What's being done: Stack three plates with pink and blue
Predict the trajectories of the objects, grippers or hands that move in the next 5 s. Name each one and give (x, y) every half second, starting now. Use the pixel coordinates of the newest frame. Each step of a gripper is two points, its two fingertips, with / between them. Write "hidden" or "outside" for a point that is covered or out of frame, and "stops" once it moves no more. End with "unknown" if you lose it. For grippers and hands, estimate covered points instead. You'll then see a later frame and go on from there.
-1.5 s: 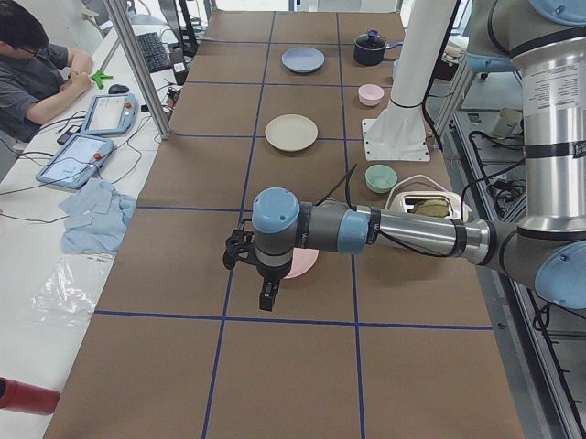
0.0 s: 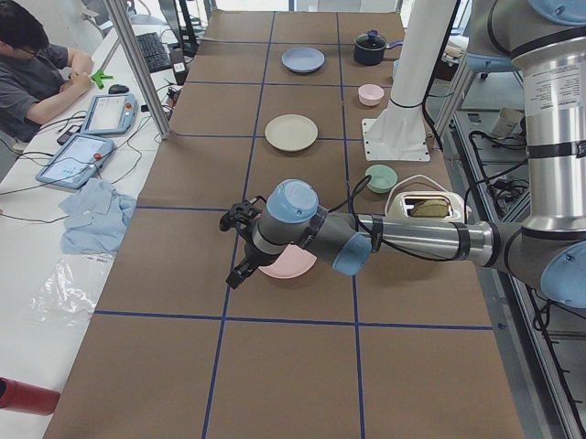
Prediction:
pink plate: (285, 249) (285, 249) (285, 249) (285, 249) (285, 249) (287, 246) (292, 240) (292, 210) (284, 157) (287, 135) (291, 128)
left gripper: (231, 286)/(234, 280) (243, 288)/(246, 281) (254, 290)/(258, 283) (266, 292)/(270, 284) (276, 290)/(279, 281) (282, 286)/(284, 276) (285, 277)/(287, 268) (284, 243)/(285, 236) (277, 188)/(278, 183) (284, 157)/(284, 152) (290, 143)/(290, 139)

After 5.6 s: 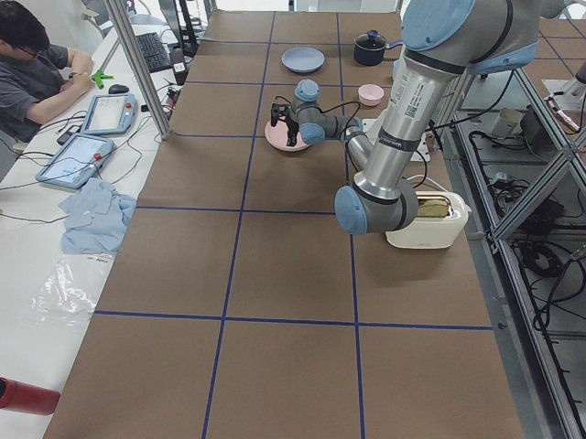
blue plate: (303, 59) (303, 59) (303, 59) (303, 59) (303, 59) (303, 59) (296, 62) (287, 65) (279, 68) (278, 92) (283, 112)
left gripper: (291, 146)/(291, 141) (281, 150)/(282, 144) (272, 153)/(274, 147) stops
right gripper: (291, 10)/(291, 7) (295, 20)/(296, 17) (300, 30)/(301, 26) (303, 41)/(304, 38) (305, 47)/(306, 44) (306, 51)/(307, 47) (299, 53)/(300, 50) (291, 56)/(292, 52) (283, 58)/(284, 55) (285, 80)/(286, 77) (290, 99)/(291, 95)

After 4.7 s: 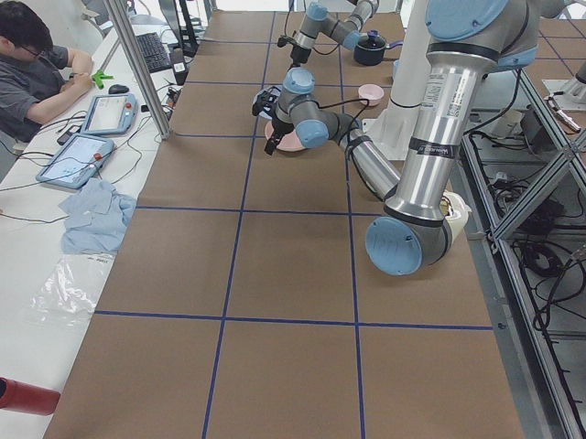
blue plate: (279, 102) (285, 117) (291, 130) stops
left gripper: (268, 155)/(270, 149) (268, 155)/(270, 149) (268, 155)/(269, 150) (259, 164)/(261, 158) (250, 173)/(252, 167) (243, 197)/(245, 190) (239, 250)/(241, 243) (241, 290)/(244, 283) (253, 310)/(255, 303) (264, 330)/(266, 323) (268, 336)/(269, 329)
right gripper: (287, 90)/(287, 86) (291, 103)/(292, 99) (295, 113)/(296, 109) (286, 76)/(287, 72) (278, 39)/(279, 35) (278, 13)/(278, 9) (294, 10)/(295, 7) (304, 8)/(305, 5) outside outside outside

